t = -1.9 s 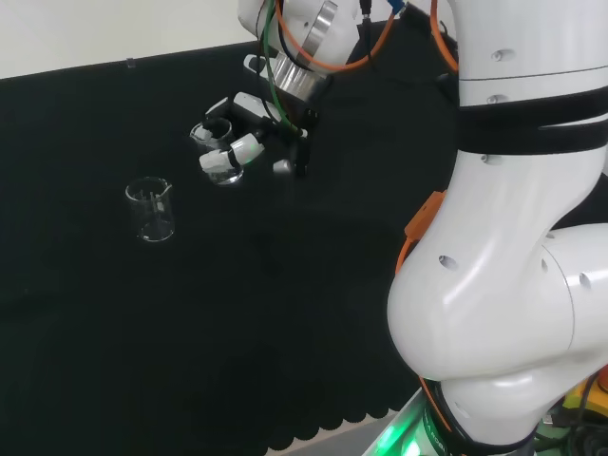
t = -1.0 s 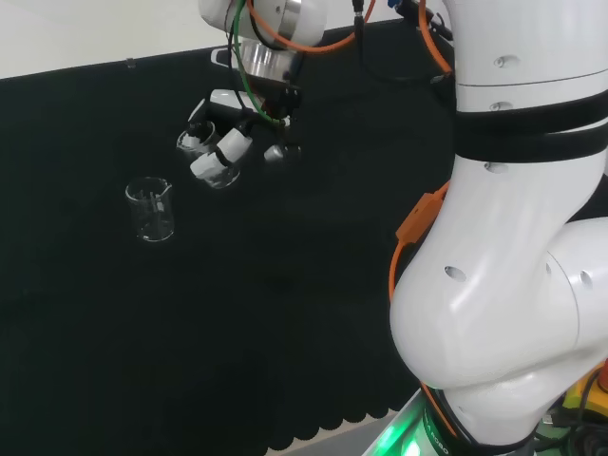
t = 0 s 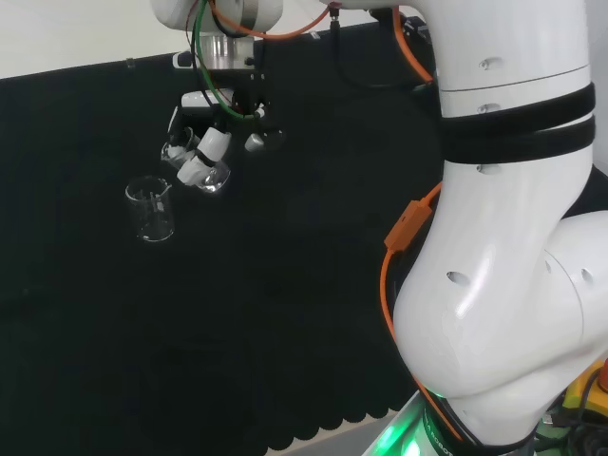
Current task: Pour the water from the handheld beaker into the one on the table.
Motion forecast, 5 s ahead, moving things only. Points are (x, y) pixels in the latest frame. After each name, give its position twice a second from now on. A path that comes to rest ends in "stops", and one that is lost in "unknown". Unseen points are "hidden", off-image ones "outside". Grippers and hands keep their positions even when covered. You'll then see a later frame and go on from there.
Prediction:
clear glass beaker: (196, 162) (191, 168) (189, 168) (186, 167) (186, 165) (184, 164) (184, 163) (183, 163) (182, 163) stops
robot's hand: (178, 169) (174, 178) stops

